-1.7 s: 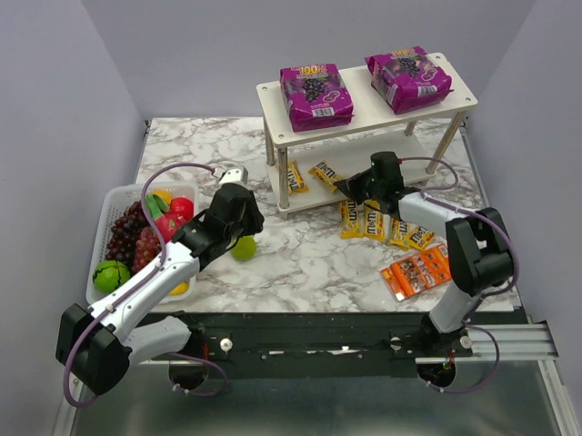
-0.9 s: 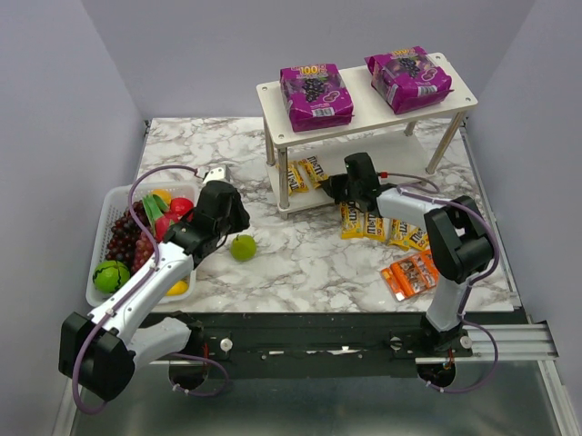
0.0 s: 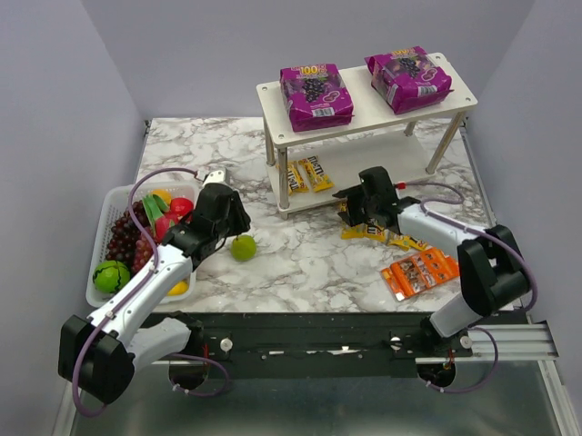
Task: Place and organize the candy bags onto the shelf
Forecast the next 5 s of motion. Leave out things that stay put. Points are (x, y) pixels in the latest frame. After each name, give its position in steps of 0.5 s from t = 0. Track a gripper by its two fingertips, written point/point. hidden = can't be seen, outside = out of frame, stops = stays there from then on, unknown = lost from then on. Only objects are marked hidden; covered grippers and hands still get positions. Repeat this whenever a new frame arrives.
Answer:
yellow M&M's bag: (351, 219) (351, 219) (351, 219) (349, 220) (342, 231) (325, 254) (317, 264) (316, 266) (316, 267) (320, 253) (329, 213)
robot's left gripper: (239, 219)/(249, 218) (242, 221)/(257, 219) (241, 221)/(258, 219) (241, 220)/(258, 219) (240, 221)/(257, 220) (243, 226)/(265, 224) (263, 240)/(286, 240) (276, 249)/(296, 249) (289, 257)/(302, 258) (282, 241)/(298, 241) (263, 228)/(283, 228)
robot's right gripper: (335, 196)/(340, 213) (357, 240)/(364, 255) (352, 229)/(359, 244) (357, 232)/(358, 234) (355, 234)/(355, 234) (342, 259)/(342, 259) (331, 264)/(342, 266) (329, 270)/(338, 273) (330, 273)/(330, 273) (334, 266)/(334, 266) (344, 202)/(344, 202)

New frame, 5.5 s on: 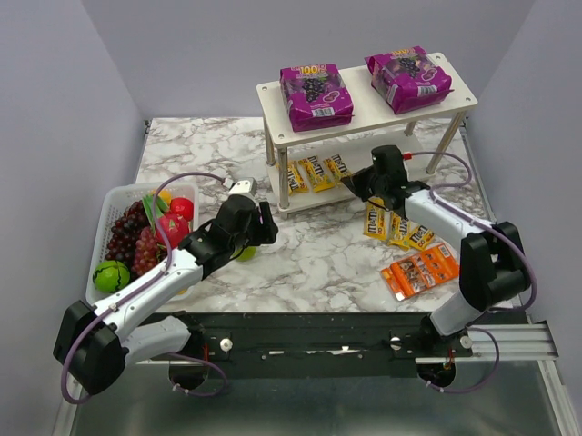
yellow M&M's bag: (375, 220) (375, 220) (375, 220) (375, 220) (375, 220) (372, 218) (346, 234) (330, 252) (327, 256) stops
robot's left gripper: (257, 229)/(277, 228) (249, 228)/(269, 226) (247, 228)/(266, 225) (246, 227)/(266, 225) (249, 226)/(274, 224) (252, 229)/(277, 228) (254, 229)/(279, 228) (258, 231)/(282, 231) (267, 237)/(290, 236) stops
robot's right gripper: (344, 180)/(344, 180) (345, 176)/(345, 176) (342, 171)/(345, 180) (348, 168)/(352, 177) (383, 208)/(389, 217) (376, 214)/(383, 219) (355, 228)/(361, 230) (330, 252)/(340, 253) (339, 268)/(355, 278) (335, 263)/(345, 275) (336, 269)/(336, 269)

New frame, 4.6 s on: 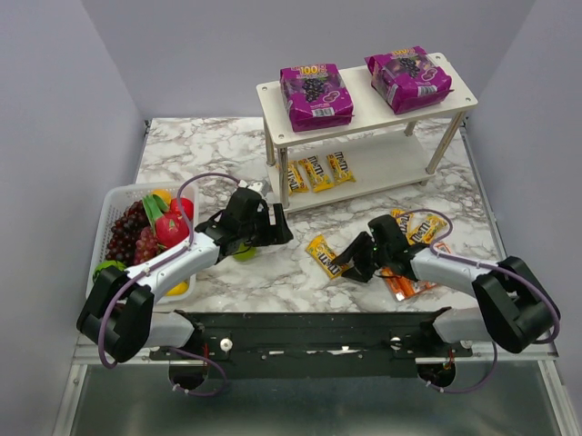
yellow M&M's bag: (327, 256) (327, 256) (339, 217) (369, 175) (367, 166) (362, 163) stops
yellow M&M's bag: (400, 228) (400, 228) (400, 228) (400, 228) (400, 228) (400, 228) (400, 228) (400, 228) (400, 228) (391, 231) (355, 248)
robot's left gripper: (269, 237)/(292, 236) (268, 238)/(291, 236) (267, 237)/(290, 236) (265, 235)/(289, 234) (261, 235)/(285, 234) (255, 232)/(280, 230) stops
robot's right gripper: (333, 262)/(342, 273) (336, 268)/(336, 268) (350, 228)/(350, 228) (378, 183)/(378, 183) (374, 176)/(374, 176) (368, 176)/(369, 177) (368, 173)/(369, 175) (369, 172)/(373, 184) (404, 206)/(412, 218) (397, 230)/(406, 236) (363, 243)/(368, 245)

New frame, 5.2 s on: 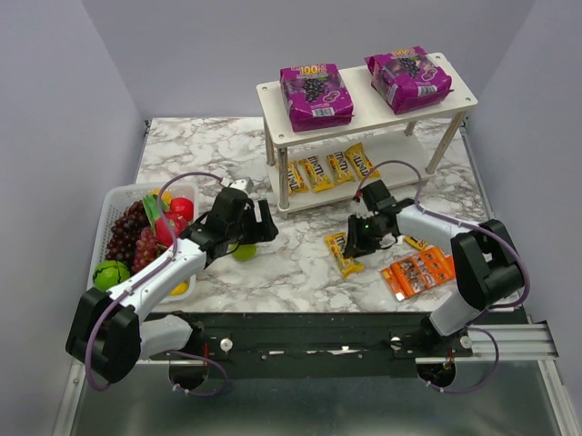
yellow M&M's bag: (344, 253) (336, 262) (336, 262) (336, 262) (339, 262) (339, 262) (338, 262) (338, 262) (354, 249) (383, 194) (392, 157)
robot's left gripper: (253, 233)/(277, 231) (256, 232)/(280, 230) (266, 233)/(289, 232) (279, 236)/(302, 237) (296, 232)/(315, 235) (316, 232)/(331, 236) (325, 245)/(335, 247) (319, 250)/(327, 252) (303, 245)/(314, 247) (288, 243)/(301, 246) (286, 241)/(299, 244)
robot's right gripper: (345, 256)/(350, 256) (340, 247)/(353, 248) (347, 272)/(353, 274) (339, 263)/(342, 265) (344, 262)/(348, 265) (349, 270)/(359, 278) (347, 274)/(355, 281) (350, 277)/(350, 277) (360, 265)/(360, 265) (395, 197)/(395, 197) (393, 169)/(393, 169)

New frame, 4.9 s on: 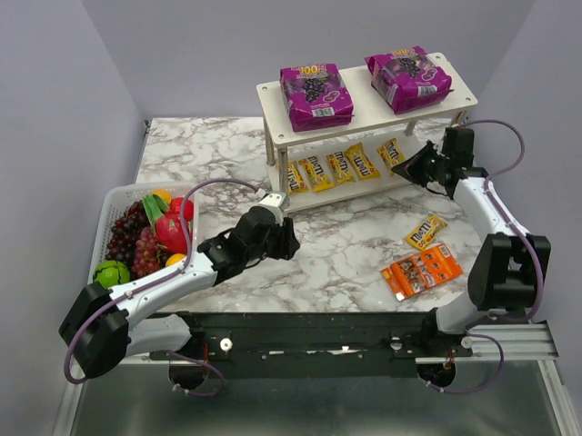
yellow M&M's bag: (426, 232) (426, 232) (426, 232) (426, 232) (426, 232) (426, 232) (426, 232) (416, 228) (384, 231) (346, 255) (345, 255)
robot's left gripper: (286, 241)/(299, 244) (284, 240)/(298, 244) (284, 240)/(298, 244) (284, 241)/(298, 245) (284, 241)/(297, 244) (284, 240)/(297, 244) (283, 238)/(298, 242) (285, 239)/(300, 243) (284, 239)/(299, 243) (283, 241)/(299, 245) (296, 238)/(311, 242)
robot's right gripper: (394, 169)/(394, 169) (388, 173)/(388, 173) (390, 172)/(391, 173) (390, 172)/(391, 174) (389, 169)/(389, 169) (387, 162)/(391, 173) (415, 194)/(425, 208) (420, 232)/(427, 238) (372, 233)/(375, 234) (351, 251)/(360, 252) (339, 251)/(340, 251)

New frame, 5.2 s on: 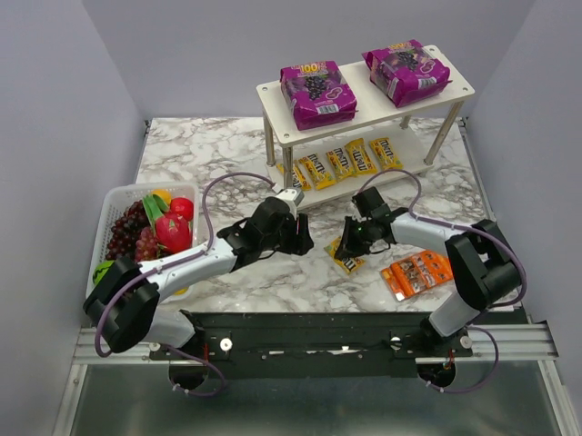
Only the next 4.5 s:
yellow M&M's bag: (345, 255) (346, 257) (346, 259) (346, 259) (345, 258) (346, 258) (361, 252) (399, 196) (418, 158) (414, 147)
robot's left gripper: (298, 240)/(313, 244) (311, 237)/(325, 241) (335, 236)/(347, 240) (333, 245)/(343, 248) (333, 244)/(342, 248) (333, 245)/(341, 248) (311, 245)/(322, 249) (294, 241)/(309, 245) (289, 243)/(304, 247) (290, 244)/(305, 249)
robot's right gripper: (336, 257)/(336, 257) (341, 247)/(344, 248) (353, 276)/(357, 278) (355, 276)/(361, 280) (356, 269)/(365, 278) (356, 268)/(356, 269) (370, 259)/(370, 259) (408, 201)/(408, 201) (425, 163)/(425, 163) (421, 147)/(421, 147)

